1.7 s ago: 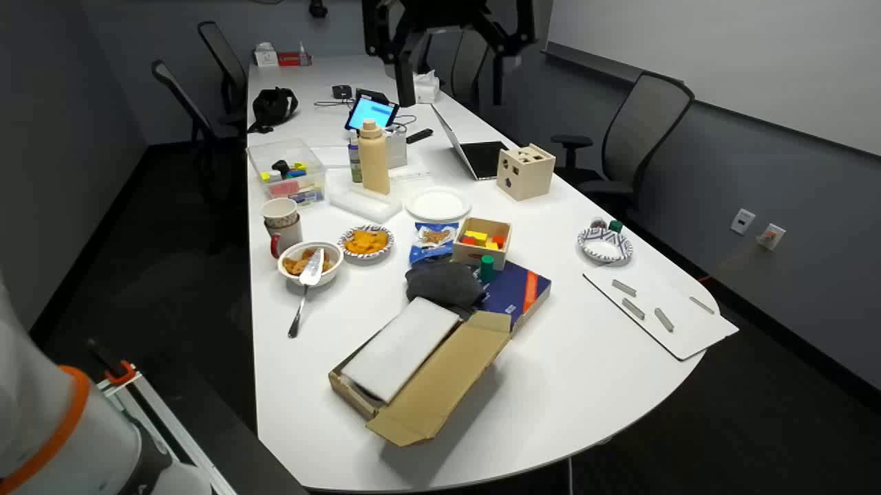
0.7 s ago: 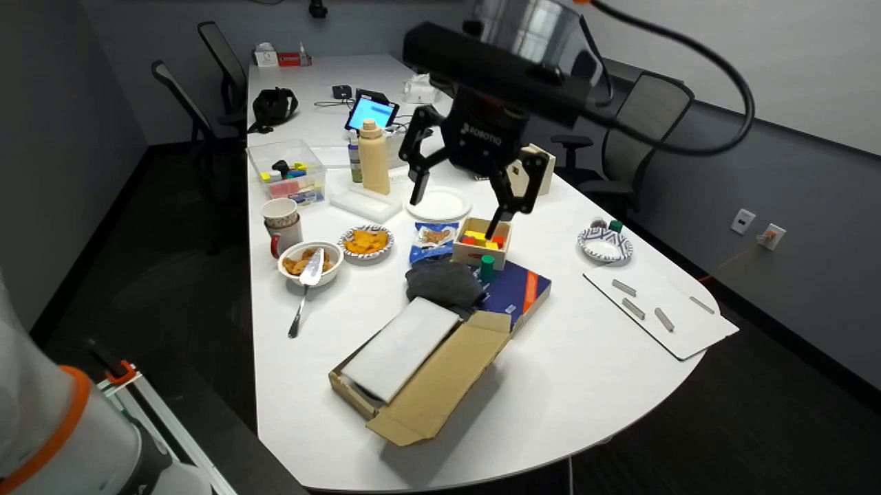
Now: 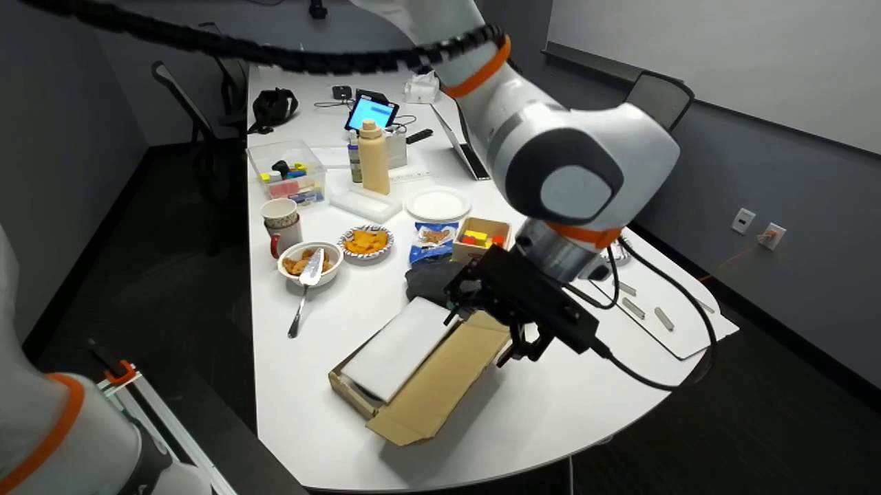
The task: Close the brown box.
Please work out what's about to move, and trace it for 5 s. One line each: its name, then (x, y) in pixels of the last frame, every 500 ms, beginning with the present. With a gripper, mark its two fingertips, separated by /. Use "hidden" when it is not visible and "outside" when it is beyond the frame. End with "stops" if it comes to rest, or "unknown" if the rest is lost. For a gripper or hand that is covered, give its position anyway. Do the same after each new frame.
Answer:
brown cardboard box: (417, 370) (417, 370) (417, 370) (414, 368) (407, 365) (395, 374) (382, 382) (363, 389) (351, 393) (379, 377) (407, 362)
gripper: (496, 363)/(448, 326) (498, 385)/(454, 353) (487, 389)/(451, 363) (470, 379)/(459, 371) (465, 368)/(461, 365) (460, 366)/(455, 364) (445, 365)/(441, 365) (418, 375)/(414, 375) (411, 368)/(407, 368) (435, 342)/(431, 341) (443, 334)/(433, 334)

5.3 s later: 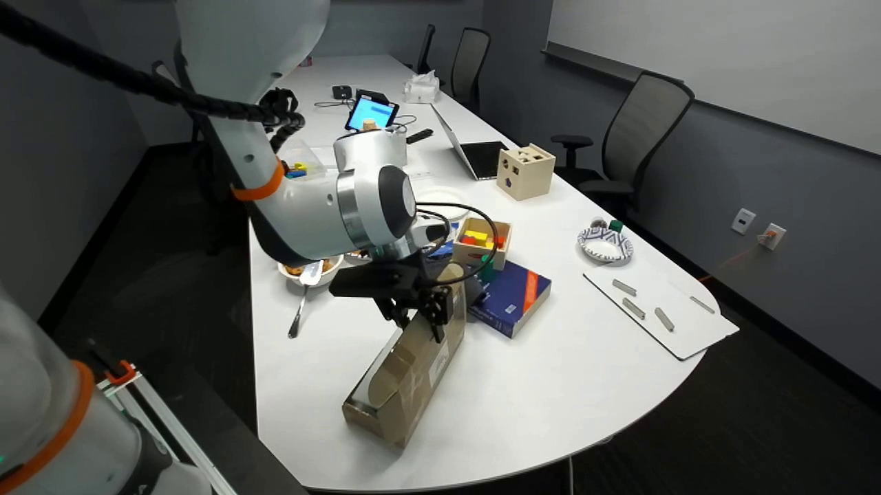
brown cardboard box: (407, 360) (404, 360) (391, 380) (398, 393) (406, 406) (414, 413) (416, 416) (400, 409) (385, 402) (374, 390) (373, 375)
gripper: (438, 338)/(411, 336) (416, 347)/(373, 341) (388, 367)/(343, 358) (400, 382)/(353, 375) (413, 406)/(365, 397) (427, 414)/(379, 407) (428, 415)/(381, 407) (428, 415)/(380, 408) (403, 415)/(353, 410) (373, 369)/(326, 362) (374, 345)/(327, 334)

